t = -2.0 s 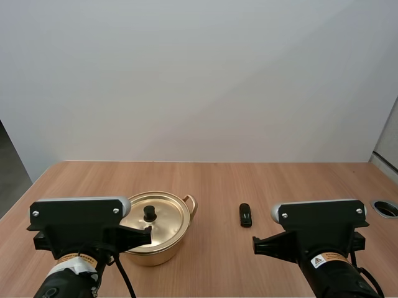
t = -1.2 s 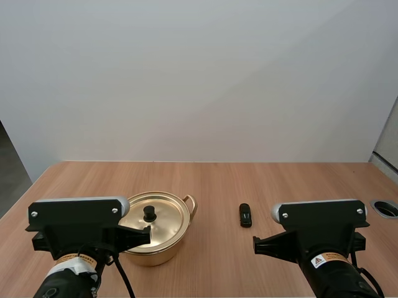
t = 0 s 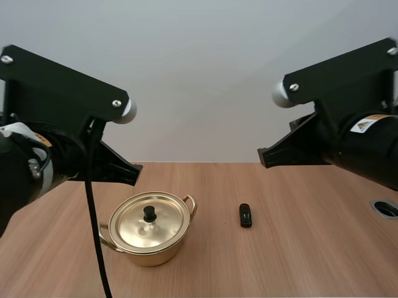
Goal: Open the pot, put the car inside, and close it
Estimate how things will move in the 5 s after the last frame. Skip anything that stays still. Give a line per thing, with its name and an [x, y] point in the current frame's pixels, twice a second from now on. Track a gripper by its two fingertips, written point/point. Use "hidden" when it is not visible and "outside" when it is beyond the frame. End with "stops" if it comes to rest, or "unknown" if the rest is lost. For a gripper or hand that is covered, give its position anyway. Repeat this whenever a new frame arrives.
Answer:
gold pot lid with black knob: [149, 222] [149, 222] [149, 222] [148, 222] [154, 183] [153, 90] [151, 72] [153, 78] [152, 76] [140, 68] [139, 81]
small black toy car: [246, 215] [246, 215] [246, 215] [246, 215] [246, 215] [246, 215] [243, 214] [241, 215] [244, 217] [190, 184] [146, 209]
robot's left gripper: [98, 140]/[98, 140] [132, 172]/[143, 179] [134, 188]/[153, 197] [141, 204]/[158, 211] [150, 186]/[159, 191] [142, 70]/[157, 75] [140, 60]/[157, 66] [142, 65]/[159, 71] [142, 65]/[158, 71] [130, 56]/[146, 61] [131, 61]/[148, 65]
robot's right gripper: [293, 130]/[293, 130] [275, 148]/[275, 148] [274, 150]/[274, 150] [274, 150]/[274, 150] [268, 166]/[269, 166] [247, 196]/[266, 194] [232, 219]/[251, 215] [228, 219]/[246, 212] [236, 218]/[247, 213] [188, 193]/[199, 185] [146, 217]/[158, 204]

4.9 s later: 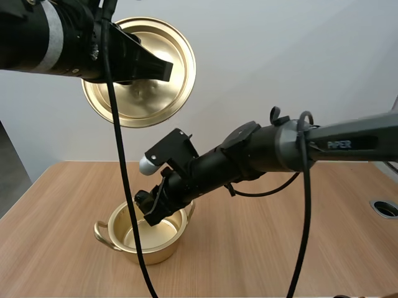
gold pot lid with black knob: [139, 73] [139, 113] [150, 184] [144, 210] [133, 199] [134, 218] [132, 227] stops
gold two-handled pot: [147, 229] [147, 229] [147, 229] [135, 235] stops
small black toy car: [146, 202] [147, 238] [147, 238] hidden [127, 246] [127, 246] hidden hidden hidden hidden hidden
robot's left gripper: [128, 61]/[145, 66] [131, 100]/[146, 105] [138, 184]/[149, 188] [135, 209]/[145, 212] [129, 191]/[138, 196] [129, 208]/[139, 212] [130, 219]/[139, 223] [124, 198]/[149, 207] [158, 163]/[185, 179] [156, 154]/[193, 175] [112, 158]/[156, 175]
robot's right gripper: [143, 208]/[153, 198] [181, 185]/[181, 185] [243, 141]/[243, 141] [248, 140]/[248, 140] [249, 144]/[249, 144] [249, 143]/[249, 143] [249, 144]/[249, 144] [251, 146]/[251, 146] [259, 159]/[259, 159] [279, 165]/[279, 165] [294, 153]/[294, 153]

